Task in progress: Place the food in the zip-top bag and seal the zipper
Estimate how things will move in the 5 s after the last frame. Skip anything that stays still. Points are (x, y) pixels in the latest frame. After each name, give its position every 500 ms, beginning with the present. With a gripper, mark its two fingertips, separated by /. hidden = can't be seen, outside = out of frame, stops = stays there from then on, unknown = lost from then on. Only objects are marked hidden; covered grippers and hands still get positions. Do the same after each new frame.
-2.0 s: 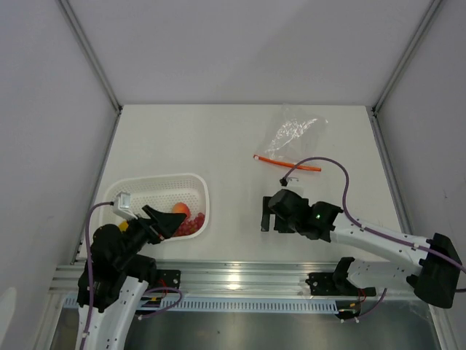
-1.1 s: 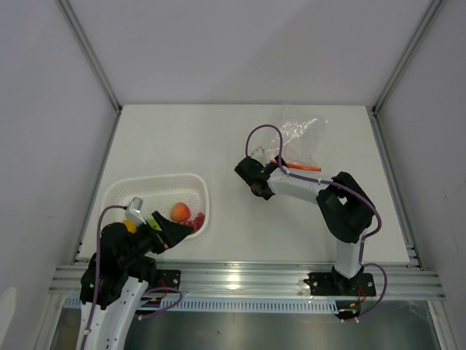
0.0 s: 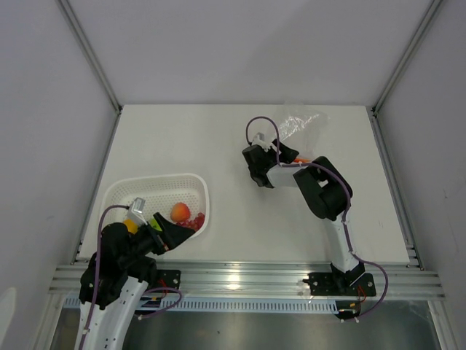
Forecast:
clear zip-top bag with orange zipper: (293, 135) (296, 131) (299, 126) (299, 125) (299, 125) (299, 125) (298, 124) (291, 128) (269, 147) (247, 175) (244, 186)
robot's left gripper: (181, 235)/(193, 230) (181, 236)/(193, 230) (182, 236)/(194, 231) (182, 237)/(194, 231) (184, 237)/(195, 232) (186, 236)/(197, 232) (187, 236)/(197, 232) (190, 236)/(198, 233) (192, 228)/(200, 226) (198, 215)/(203, 210) (206, 213)/(209, 204)
robot's right gripper: (287, 161)/(298, 152) (292, 154)/(301, 147) (297, 146)/(297, 146) (294, 156)/(303, 151) (309, 138)/(331, 143) (306, 148)/(321, 158) (311, 136)/(320, 146) (307, 141)/(307, 142) (286, 151)/(286, 151) (259, 162)/(259, 162) (258, 181)/(258, 181)

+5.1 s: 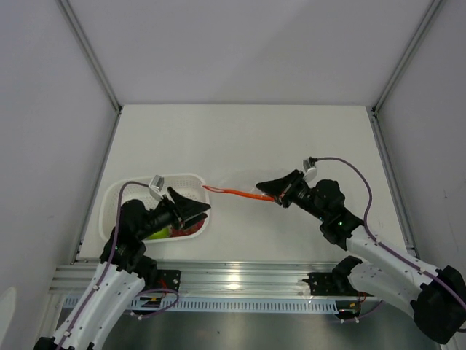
clear zip-top bag with orange zipper: (244, 187) (244, 200) (241, 203) (241, 204) (240, 205) (240, 206) (239, 206) (239, 206) (239, 206) (238, 204) (237, 202)
robot's left gripper: (207, 214)/(209, 205) (212, 227)/(217, 217) (213, 228)/(216, 219) (214, 227)/(217, 220) (215, 224)/(217, 216) (215, 222)/(217, 215) (212, 223)/(214, 217) (213, 224)/(215, 217) (214, 222)/(215, 214) (216, 219)/(218, 213) (218, 206)/(218, 206)
robot's right gripper: (258, 184)/(258, 184) (256, 211)/(256, 211) (252, 214)/(252, 214) (252, 212)/(252, 212) (251, 214)/(251, 214) (250, 215)/(250, 215) (250, 214)/(250, 214) (250, 214)/(250, 214) (250, 215)/(250, 215) (246, 218)/(246, 218) (244, 215)/(247, 218)

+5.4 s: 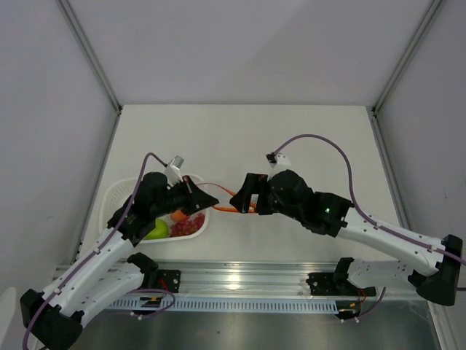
clear zip-top bag with orange zipper: (237, 200) (235, 203) (233, 206) (232, 208) (234, 207) (246, 208) (255, 210) (260, 211) (264, 211) stops
robot's left gripper: (218, 201)/(218, 201) (214, 204)/(214, 204) (217, 203)/(217, 203) (220, 206)/(220, 206) (220, 206)/(220, 206) (217, 217)/(217, 217) (221, 219)/(221, 219) (212, 217)/(224, 217) (181, 213)/(202, 208) (168, 210)/(192, 200) (168, 215)/(191, 205)
robot's right gripper: (231, 201)/(253, 200) (229, 212)/(252, 206) (251, 224)/(272, 218) (219, 210)/(238, 200) (225, 209)/(229, 206) (252, 194)/(252, 194) (263, 197)/(263, 197) (259, 203)/(259, 203) (262, 205)/(262, 205) stops

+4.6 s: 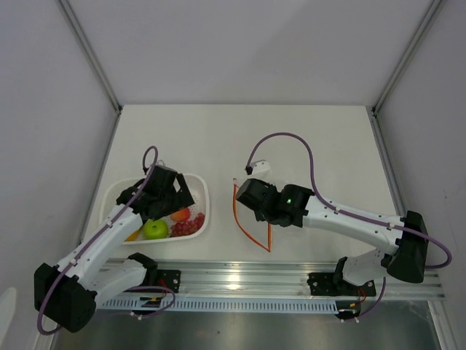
orange peach: (180, 213) (180, 213) (181, 213) (182, 209) (188, 203) (206, 204) (228, 214) (249, 216) (270, 218) (283, 219) (286, 220)
robot's left gripper: (167, 212)/(190, 201) (169, 216)/(192, 206) (171, 218)/(193, 207) (174, 218)/(189, 210) (176, 203)/(191, 196) (211, 208)/(219, 209) (228, 217)/(234, 221) (230, 221)/(242, 225) (227, 218)/(240, 223) (197, 203)/(216, 204) (170, 214)/(193, 203)
robot's right gripper: (262, 207)/(262, 207) (261, 207)/(261, 207) (261, 209)/(261, 209) (260, 210)/(260, 210) (259, 210)/(259, 210) (254, 211)/(254, 211) (251, 212)/(251, 212) (248, 214)/(248, 214) (249, 214)/(249, 214) (252, 214)/(252, 214) (255, 215)/(255, 215)

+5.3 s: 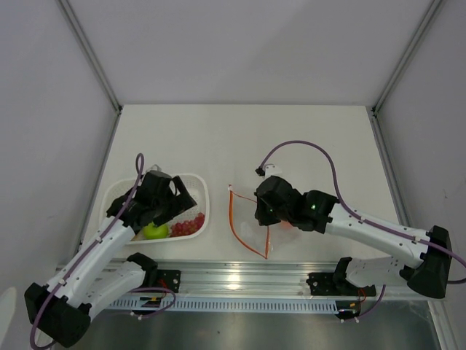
bunch of red grapes: (188, 226) (188, 226) (188, 226) (189, 227) (190, 226) (190, 224) (189, 220) (189, 220) (189, 220) (189, 221) (189, 206)
robot's left gripper: (172, 216)/(194, 203) (174, 222)/(196, 211) (173, 228)/(195, 217) (178, 229)/(195, 222) (185, 226)/(189, 224) (186, 212)/(186, 212) (177, 212)/(196, 204) (175, 219)/(196, 206) (177, 231)/(197, 216) (182, 229)/(198, 216) (183, 213)/(188, 208)

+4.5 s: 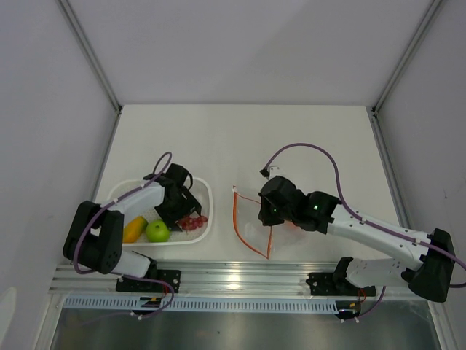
bunch of red grapes: (189, 221) (189, 205) (196, 197) (213, 208) (230, 221) (238, 225) (242, 226) (255, 233) (261, 238) stops
robot's left gripper: (182, 229)/(198, 216) (183, 212)/(188, 208) (193, 195)/(199, 192) (219, 207)/(222, 208) (236, 221)/(238, 220) (243, 222)/(246, 220) (243, 216)/(247, 212) (241, 212)/(247, 206) (212, 200)/(226, 195) (170, 216)/(191, 203) (151, 233)/(171, 215)

